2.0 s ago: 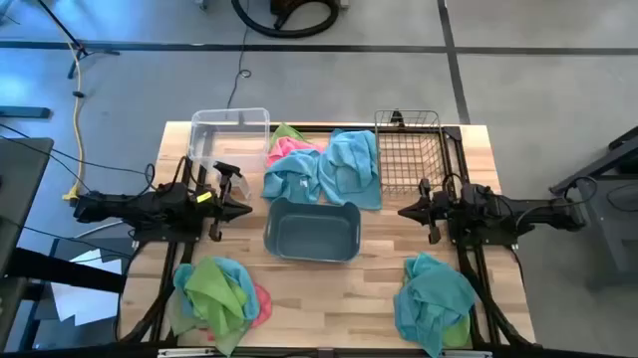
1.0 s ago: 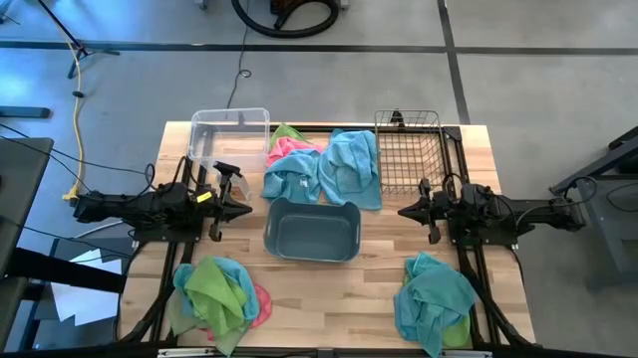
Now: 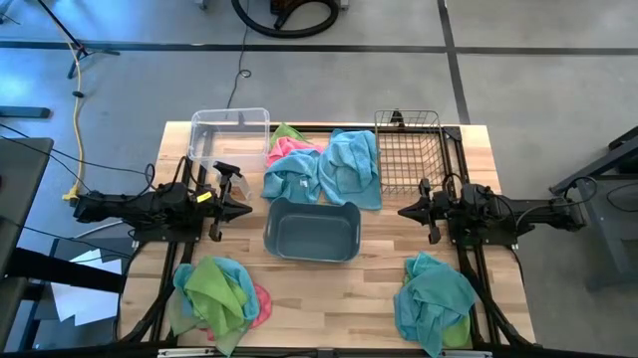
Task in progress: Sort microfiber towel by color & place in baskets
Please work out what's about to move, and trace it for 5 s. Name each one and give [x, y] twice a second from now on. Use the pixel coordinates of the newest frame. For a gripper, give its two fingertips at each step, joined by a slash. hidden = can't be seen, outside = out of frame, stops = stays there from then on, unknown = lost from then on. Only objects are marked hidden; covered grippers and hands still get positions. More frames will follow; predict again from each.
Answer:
robot's right gripper: [398, 213]/[398, 213] [398, 213]/[398, 213] [398, 213]/[398, 213] [398, 213]/[398, 213] [398, 213]/[398, 213] [398, 213]/[398, 213] [398, 213]/[398, 213] [398, 213]/[398, 213] [398, 213]/[398, 213] [398, 213]/[398, 213] [420, 189]/[420, 189]

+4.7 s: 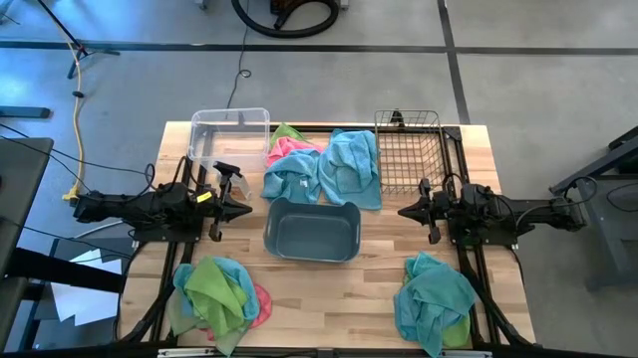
light blue microfiber towel: [350, 172] [350, 172] [350, 172] [350, 172] [350, 172] [350, 172] [349, 172] [344, 164] [335, 164] [325, 173] [319, 179]
robot's right gripper: [398, 213]/[398, 213] [435, 162]/[435, 162] [370, 153]/[372, 150] [337, 152]/[346, 141] [344, 161]/[349, 148] [349, 167]/[353, 154] [349, 161]/[350, 159] [338, 135]/[338, 135] [325, 140]/[325, 140] [325, 158]/[325, 158] [325, 171]/[325, 171]

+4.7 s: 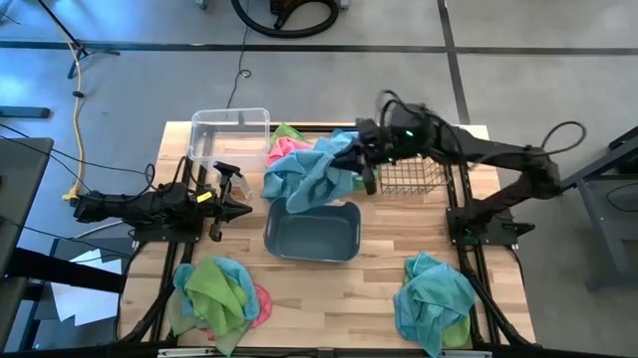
light blue microfiber towel: [321, 177] [318, 181] [314, 184] [335, 174] [371, 153] [408, 132] [405, 155] [404, 162] stops
robot's right gripper: [327, 163]/[327, 163] [325, 171]/[325, 171] [326, 173]/[326, 173] [362, 150]/[362, 150] [410, 112]/[410, 112] [419, 117]/[419, 117] [408, 139]/[408, 139] [403, 154]/[403, 154] [402, 160]/[406, 154] [401, 148]/[408, 134] [384, 133]/[390, 121]

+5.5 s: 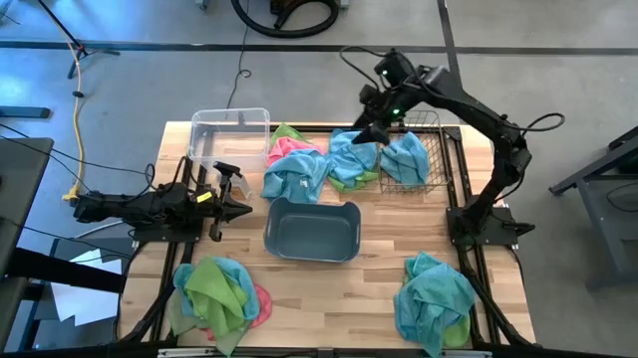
teal microfiber towel: [433, 300] [433, 300] [433, 300] [433, 300] [433, 300] [433, 300] [433, 300] [433, 301] [431, 301] [428, 298] [408, 277]
robot's right gripper: [351, 143]/[350, 131] [325, 165]/[324, 148] [349, 181]/[350, 164] [349, 183]/[350, 166] [388, 243]/[390, 227] [430, 279]/[433, 261] [437, 303]/[437, 281] [429, 298]/[431, 280] [431, 291]/[431, 291] [441, 289]/[441, 289] [407, 257]/[407, 257]

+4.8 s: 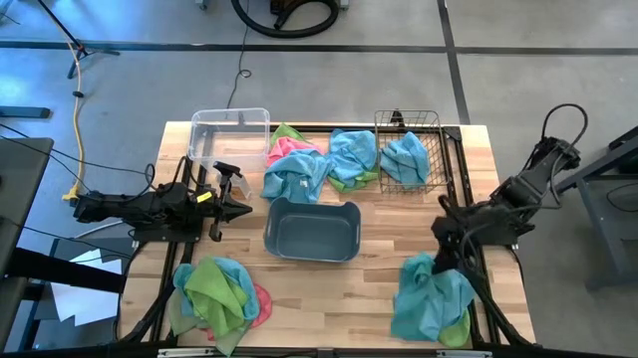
teal microfiber towel: [426, 296] [380, 248] [335, 201] [329, 192] [336, 181] [358, 133] [377, 144] [395, 155] [406, 162] stops
robot's right gripper: [429, 271]/[429, 271] [365, 223]/[365, 223] [338, 177]/[338, 177] [341, 176]/[341, 176] [342, 170]/[342, 170] [388, 111]/[388, 111] [427, 128]/[427, 128] [404, 148]/[404, 148] [400, 158]/[405, 154] [400, 143]/[411, 132] [368, 132]/[377, 123]

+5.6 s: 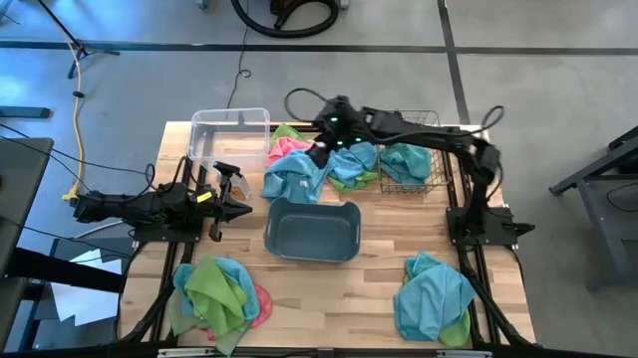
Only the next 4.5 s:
light blue microfiber towel: [294, 177] [294, 177] [293, 179] [292, 177] [299, 166] [345, 164] [393, 191] [406, 194] [407, 197] [406, 209]
robot's right gripper: [305, 154]/[313, 142] [298, 172]/[306, 160] [299, 177]/[304, 169] [287, 152]/[287, 152] [311, 134]/[311, 134] [367, 136]/[367, 136] [424, 174]/[424, 174] [455, 185]/[455, 185] [422, 176]/[422, 176] [434, 186]/[434, 186]

